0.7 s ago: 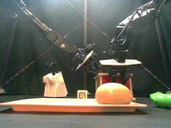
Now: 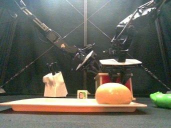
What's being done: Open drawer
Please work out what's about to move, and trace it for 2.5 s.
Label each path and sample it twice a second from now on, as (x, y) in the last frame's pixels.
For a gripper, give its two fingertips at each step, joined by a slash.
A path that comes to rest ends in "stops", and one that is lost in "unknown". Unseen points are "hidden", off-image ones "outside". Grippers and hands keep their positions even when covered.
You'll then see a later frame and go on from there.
red drawer with wooden knob: (116, 87) (118, 87) (121, 87) (122, 86) stops
right gripper: (114, 86)/(121, 86) (117, 87)/(124, 87) (119, 87)/(127, 87) (121, 88)/(129, 88) (121, 88)/(129, 88) (126, 83)/(134, 83)

